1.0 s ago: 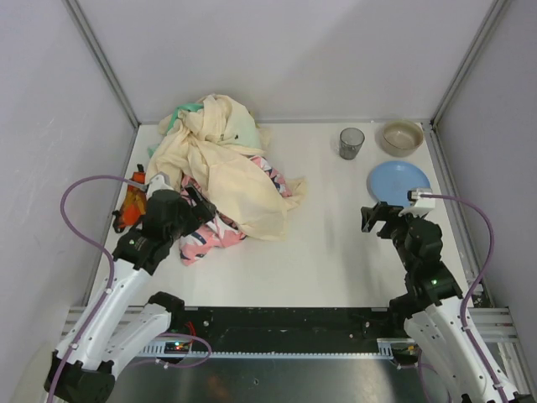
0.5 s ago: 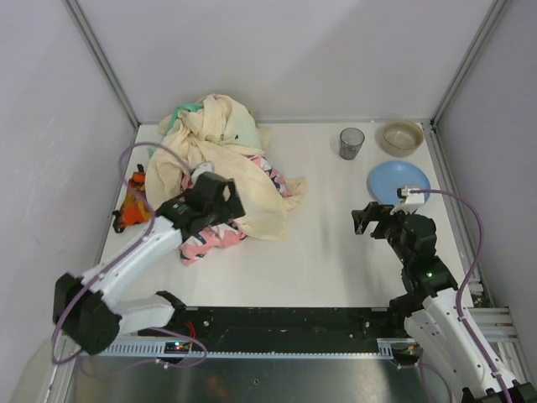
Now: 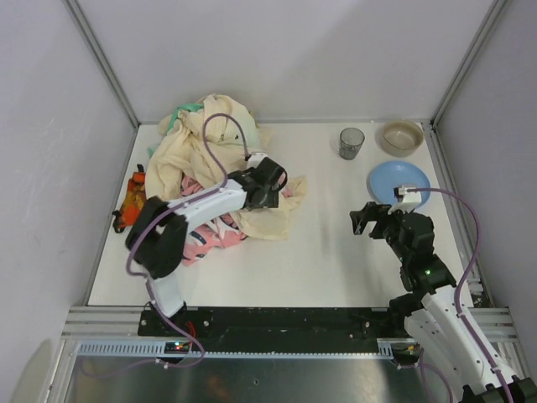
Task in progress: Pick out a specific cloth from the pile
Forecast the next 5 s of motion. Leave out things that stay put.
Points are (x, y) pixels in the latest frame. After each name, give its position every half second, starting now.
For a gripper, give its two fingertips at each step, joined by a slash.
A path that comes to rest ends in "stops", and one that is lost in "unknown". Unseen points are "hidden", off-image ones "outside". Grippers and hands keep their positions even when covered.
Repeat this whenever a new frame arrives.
yellow-green cloth: hidden (262, 213) (259, 207) (259, 207) (259, 208) (256, 213) (262, 223) (269, 225) (286, 197) (319, 175) (363, 169)
cream cloth: (222, 166) (212, 156) (199, 145) (197, 147) (196, 147) (187, 147) (189, 151) (197, 153) (192, 151) (182, 153) (169, 157)
pink and navy patterned cloth: (222, 212) (222, 212) (203, 187) (201, 192) (201, 193) (201, 198) (207, 205) (214, 212) (203, 214) (197, 213) (187, 210)
teal cloth: (182, 120) (182, 120) (234, 181) (234, 181) (234, 181) (234, 183) (240, 188) (246, 192) (239, 181) (231, 177) (220, 179)
orange and black patterned cloth: (134, 201) (134, 201) (197, 186) (197, 186) (197, 186) (197, 186) (197, 186) (200, 192) (214, 185) (227, 181) (237, 180)
left gripper: (278, 187)/(274, 207) (276, 175)/(268, 189) (187, 143)/(180, 164) (187, 150)/(179, 171) (202, 145)/(190, 169) (235, 157)/(221, 173) (264, 148)/(263, 172) (268, 167)/(260, 182) (242, 159)/(230, 171) (230, 154)/(217, 167) (218, 154)/(206, 166)
right gripper: (356, 234)/(352, 212) (355, 234)/(351, 213) (351, 234)/(346, 215) (328, 228)/(320, 210) (272, 205)/(273, 180) (266, 214)/(261, 200) (275, 227)/(269, 216) (282, 227)/(277, 217) (320, 215)/(315, 204) (378, 202)/(375, 191) (424, 179)/(425, 168)

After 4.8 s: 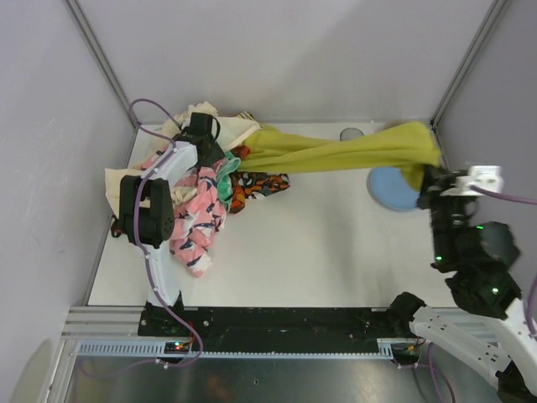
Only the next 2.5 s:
yellow-green cloth: (344, 151) (405, 209) (390, 220) (368, 224) (356, 239) (341, 243)
cream cloth: (176, 154) (154, 163) (149, 165) stops
pink and navy patterned cloth: (192, 212) (177, 207) (174, 206) (174, 209) stops
teal cloth: (225, 177) (210, 182) (207, 183) (213, 186) stops
left gripper: (222, 154)/(211, 165) (207, 155)/(196, 166) (205, 156)/(194, 168) (212, 157)/(197, 170) (216, 159)/(198, 174) (214, 169)/(214, 189)
right gripper: (424, 179)/(425, 168) outside (389, 116)/(386, 105) (360, 120)/(357, 109) (371, 207)/(369, 197) (347, 226)/(351, 203)

